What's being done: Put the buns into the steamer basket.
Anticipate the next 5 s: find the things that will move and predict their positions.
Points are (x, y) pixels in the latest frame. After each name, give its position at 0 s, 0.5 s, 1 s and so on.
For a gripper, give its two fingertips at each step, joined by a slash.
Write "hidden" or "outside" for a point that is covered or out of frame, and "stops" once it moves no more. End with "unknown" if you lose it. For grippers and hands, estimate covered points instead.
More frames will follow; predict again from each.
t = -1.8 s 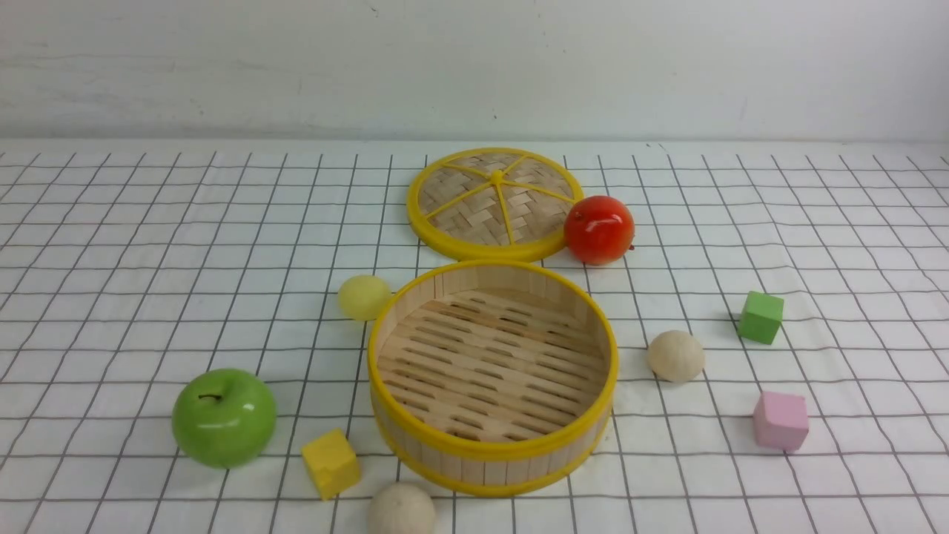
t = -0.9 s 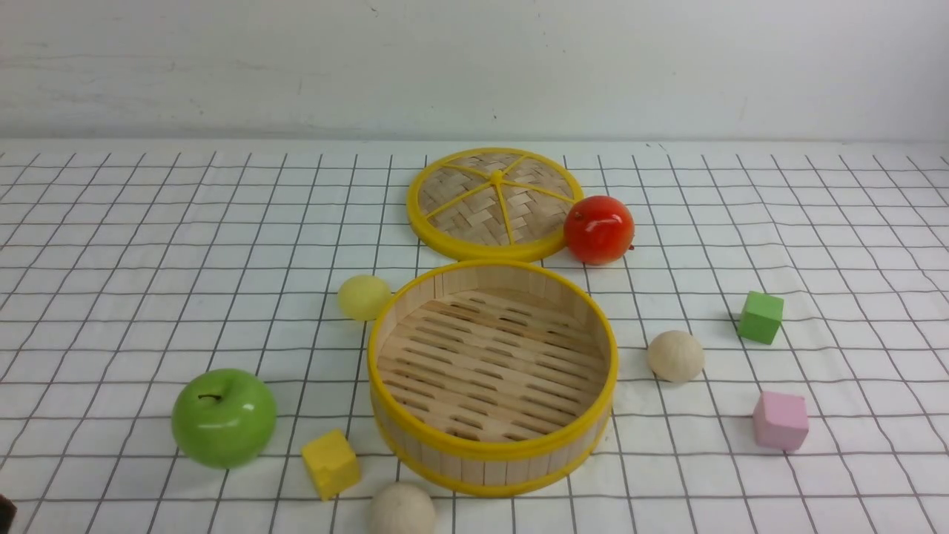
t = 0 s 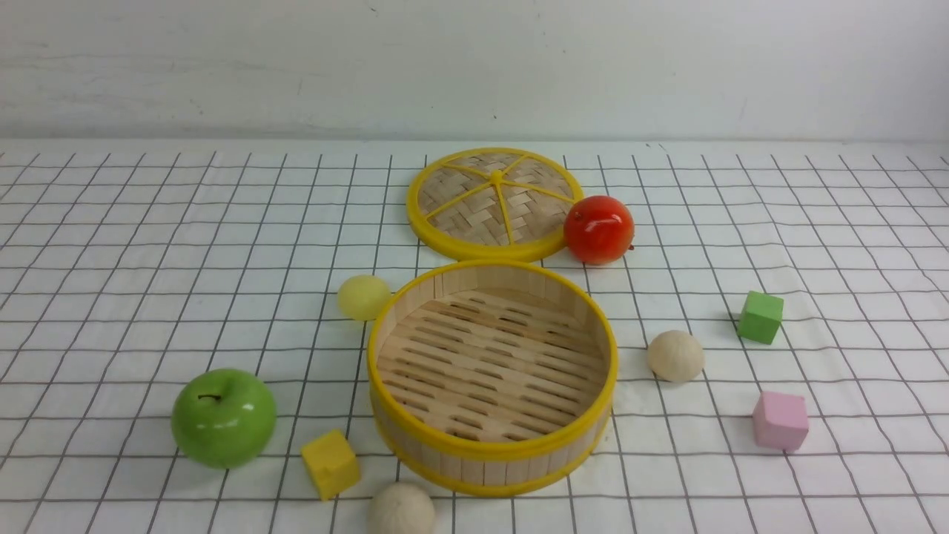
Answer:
white bun: (402, 512) (402, 512) (402, 512) (402, 512) (402, 512) (408, 441) (470, 383) stops
yellow bun: (363, 298) (363, 298) (363, 298) (363, 298) (363, 298) (363, 298) hidden (363, 298) (363, 298) (363, 298) (365, 256)
robot's left gripper: outside (88, 359)/(124, 345) (340, 433)/(370, 432) (397, 489)/(428, 492) (410, 499)/(418, 500) (418, 429)/(418, 429) (483, 362)/(487, 362) (453, 308)/(497, 307) (307, 218)/(347, 208) (359, 271)/(394, 260) (372, 267)/(372, 267)

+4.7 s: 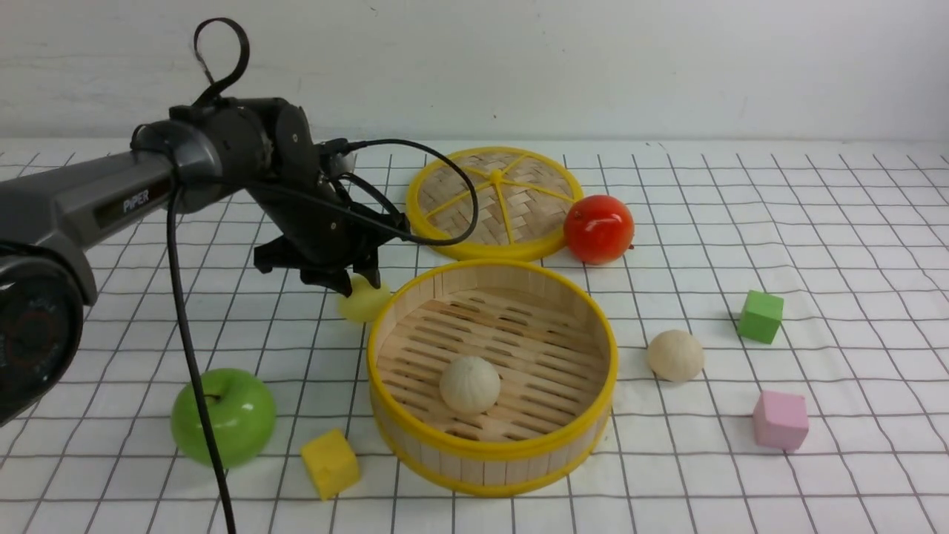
yellow bun: (363, 298) (366, 228) (461, 301) (483, 317) stops
robot's left gripper: (364, 282)/(390, 274) (380, 202)/(380, 202) (499, 287)/(508, 287) (410, 137)/(477, 136) (35, 75)/(38, 74) outside outside outside outside stops

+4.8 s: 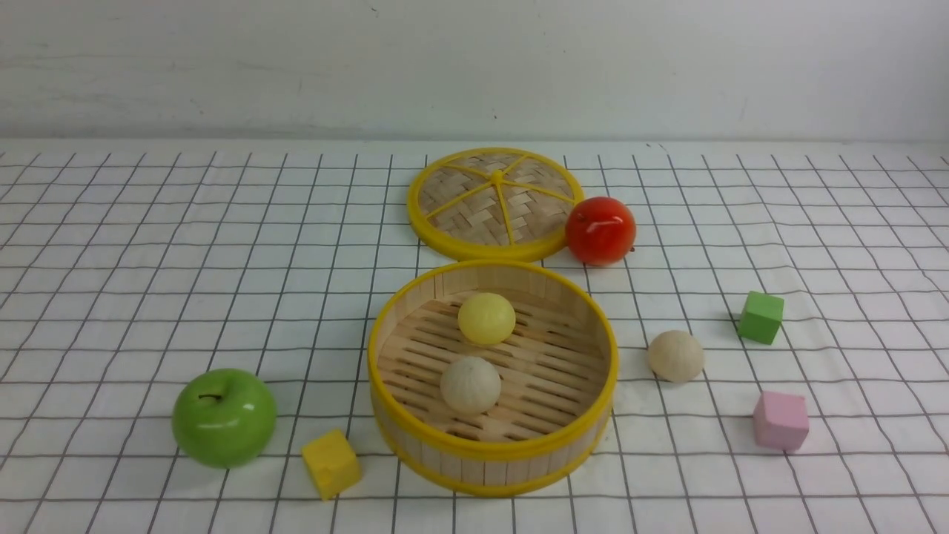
white bun: (675, 356) (675, 356) (675, 356) (675, 356) (675, 356) (675, 355) (676, 353) (664, 355) (616, 355) (569, 355) (550, 355)
robot's right gripper: outside outside outside outside (777, 323)/(810, 323) (658, 343)/(685, 339) (666, 340)/(692, 339) (674, 345)/(676, 345) (584, 300)/(586, 299) (525, 345)/(548, 340) (583, 300)/(641, 275)

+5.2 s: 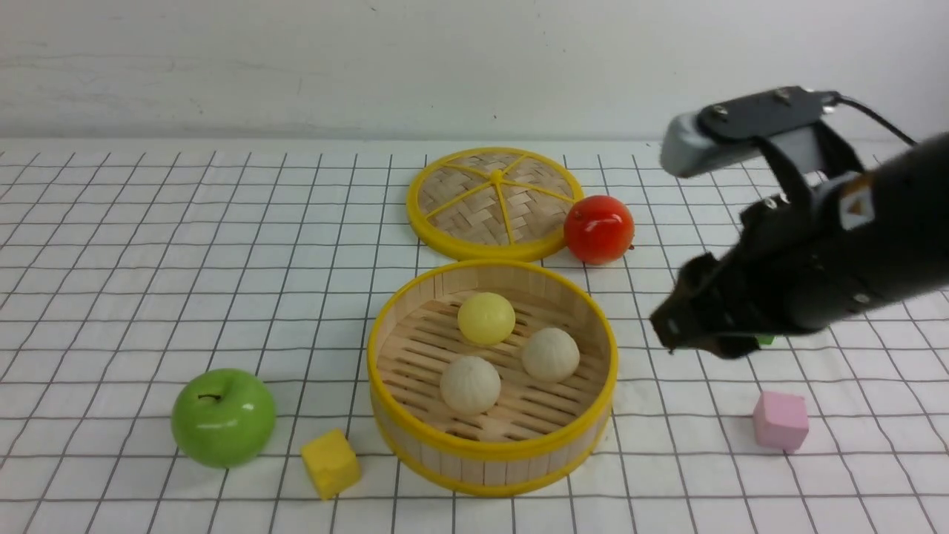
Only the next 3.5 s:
robot's right gripper: (647, 324)/(696, 302) (753, 439)/(753, 439) (893, 367)/(894, 366) outside outside stops

